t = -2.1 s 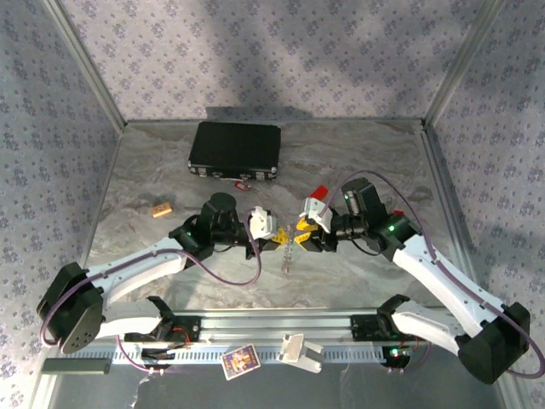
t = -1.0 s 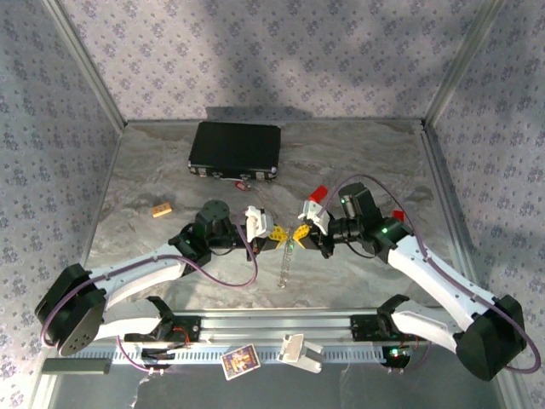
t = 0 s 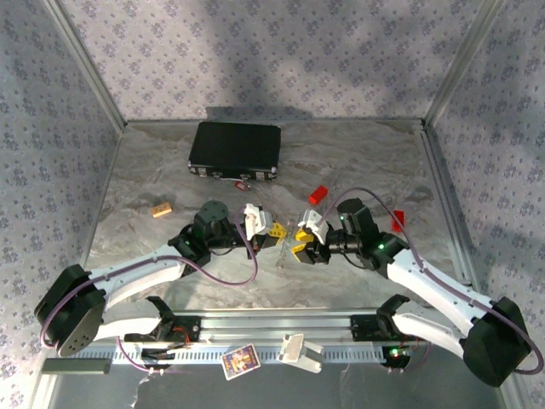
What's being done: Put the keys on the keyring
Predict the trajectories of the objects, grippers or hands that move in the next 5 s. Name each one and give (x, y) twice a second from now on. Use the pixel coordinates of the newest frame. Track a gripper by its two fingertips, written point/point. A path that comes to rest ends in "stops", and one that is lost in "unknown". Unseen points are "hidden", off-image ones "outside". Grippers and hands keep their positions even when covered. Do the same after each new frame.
metal keyring plate with small rings: (285, 244) (286, 248) (288, 252) (288, 252) (288, 250) (290, 245) (272, 249) (248, 255) (261, 260) (265, 262) (267, 262)
robot's left gripper: (286, 233)/(286, 233) (286, 231)/(286, 231) (286, 231)/(286, 231) (286, 231)/(286, 231) (285, 231)/(285, 232) (273, 206)/(282, 221) (182, 178)/(202, 173) (175, 190)/(193, 182) (182, 193)/(200, 185) (186, 192)/(204, 185) (188, 192)/(206, 186)
robot's right gripper: (291, 249)/(295, 238) (289, 240)/(292, 231) (289, 235)/(289, 234) (291, 233)/(291, 233) (297, 232)/(297, 232) (296, 227)/(296, 227) (250, 232)/(250, 232) (260, 230)/(260, 230) (297, 247)/(297, 247) (310, 254)/(310, 254) (312, 260)/(313, 251)

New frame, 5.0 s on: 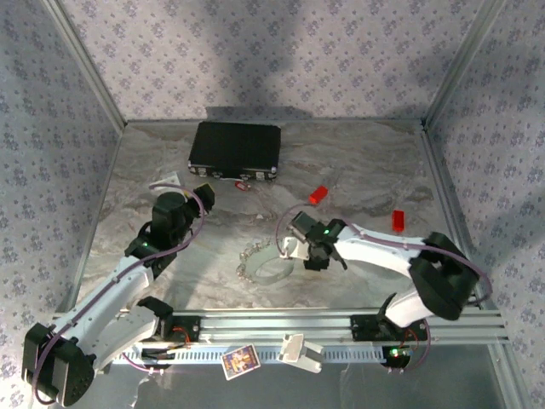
metal keyring plate with small rings: (267, 262) (267, 262) (267, 262) (267, 262) (267, 262) (267, 262) (268, 262) (273, 252) (285, 241) (274, 235) (275, 240)
key with green tag: hidden (305, 254) (305, 254) (305, 254) (305, 254) (305, 254) (307, 254) (289, 245) (282, 227) (266, 227) (264, 231)
robot's left gripper: (188, 192)/(206, 186) (211, 193)/(230, 190) (212, 194)/(231, 190) (213, 193)/(231, 190) (212, 193)/(231, 190) (212, 193)/(230, 190) (210, 191)/(228, 188) (210, 186)/(228, 189) (231, 192)/(242, 202) (260, 222)/(262, 231) (267, 232)/(268, 240)
robot's right gripper: (313, 260)/(313, 251) (308, 230)/(317, 229) (296, 237)/(305, 238) (294, 243)/(304, 245) (295, 246)/(302, 247) (297, 245)/(298, 245) (296, 244)/(296, 244) (290, 225)/(290, 225) (281, 218)/(281, 218) (276, 225)/(276, 225) (275, 229)/(275, 229)

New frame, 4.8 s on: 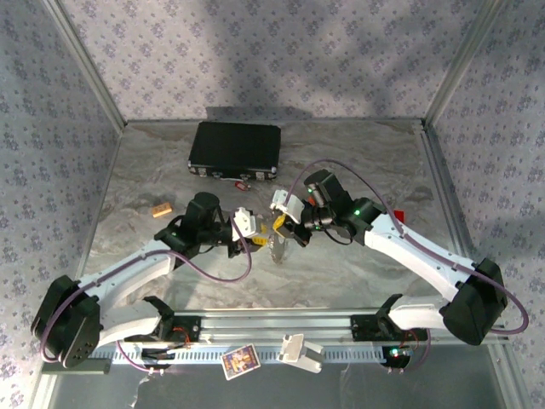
key with green tag: (264, 230) (263, 233) (266, 238) (266, 240) (266, 241) (265, 243) (265, 240) (265, 238) (268, 238) stops
robot's right gripper: (275, 228)/(275, 228) (276, 231)/(276, 231) (274, 234)/(274, 234) (273, 235)/(273, 235) (271, 237)/(271, 237) (287, 237)/(291, 224) (277, 236)/(278, 228) (273, 236)/(274, 230) (274, 232)/(274, 232) (277, 232)/(277, 232) (275, 236)/(275, 236)

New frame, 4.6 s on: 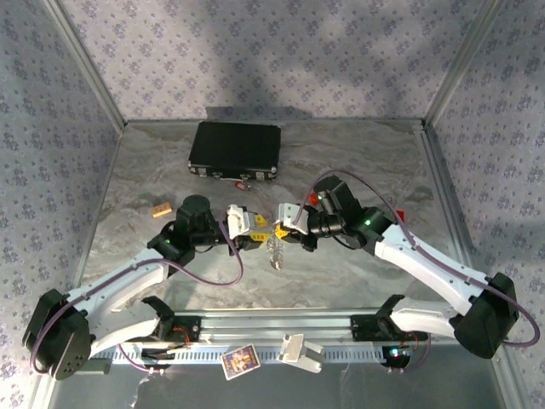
metal keyring plate with small rings: (275, 244) (275, 243) (275, 243) (276, 242) (277, 240) (278, 244) (275, 246) (274, 245) (274, 245) (261, 239) (240, 228)
robot's left gripper: (267, 225)/(269, 235) (271, 235)/(271, 237) (273, 237)/(273, 237) (275, 233)/(275, 233) (274, 227)/(275, 236) (272, 229)/(275, 239) (274, 237)/(274, 237) (274, 237)/(274, 237) (275, 236)/(275, 236) (275, 236)/(275, 236) (246, 209)/(246, 209)
robot's right gripper: (277, 233)/(277, 233) (275, 235)/(275, 235) (284, 238)/(285, 227) (278, 233)/(278, 226) (278, 231)/(278, 231) (278, 233)/(278, 233) (278, 237)/(278, 237) (283, 241)/(284, 231) (277, 235)/(277, 234) (278, 239)/(279, 229) (281, 203)/(289, 195)

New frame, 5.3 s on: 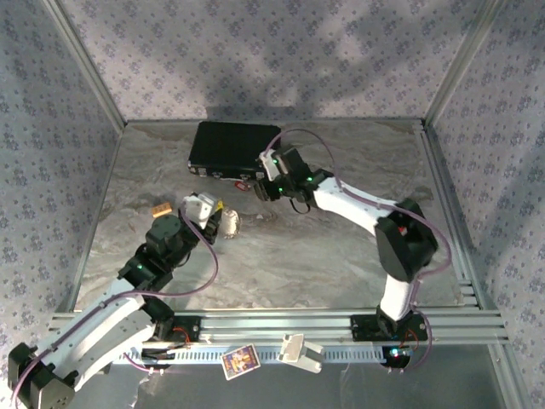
metal keyring plate with small rings: (227, 222) (213, 218) (215, 221) (215, 225) (228, 229) (240, 231) (251, 232) (262, 233) stops
key with green tag: hidden hidden hidden hidden (230, 222) (236, 223) (247, 224) (258, 226) stops
key with red tag: (244, 186) (244, 186) hidden hidden (282, 222) (285, 228) (291, 239) (296, 251) (297, 249) (297, 249) hidden
robot's left gripper: (220, 202)/(220, 202) (204, 205)/(204, 205) (203, 206)/(204, 206) (204, 206)/(204, 206) (216, 208)/(216, 208) (244, 219)/(244, 219) (259, 226)/(259, 226) (260, 221)/(261, 221) stops
robot's right gripper: (259, 188)/(268, 184) (246, 188)/(254, 185) (244, 188)/(250, 186) (247, 187)/(247, 187) (267, 195)/(267, 195) (304, 239)/(304, 239) (306, 253)/(306, 252) (303, 249)/(313, 245) (305, 256)/(312, 254) (300, 255)/(310, 252) (299, 254)/(308, 250)

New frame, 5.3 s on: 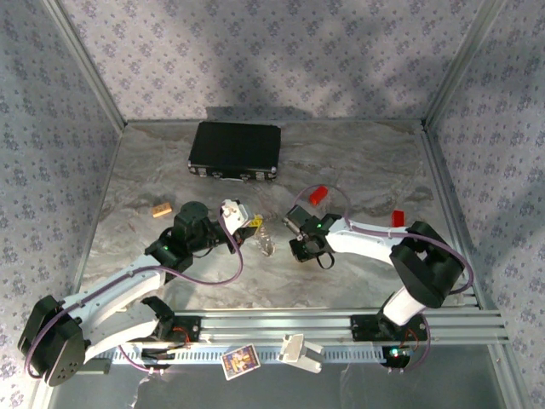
key with red tag: hidden hidden hidden (296, 249) (297, 243) (292, 235) (280, 231) (279, 225) (278, 223) stops
robot's right gripper: (300, 252)/(307, 250) (306, 252)/(307, 252) (305, 253)/(307, 252) (305, 252)/(306, 252) (302, 234)/(302, 234) (290, 230)/(290, 230) (280, 222)/(280, 222) (278, 219)/(278, 219) (280, 214)/(280, 214) (275, 217)/(275, 217) (275, 213)/(275, 213)

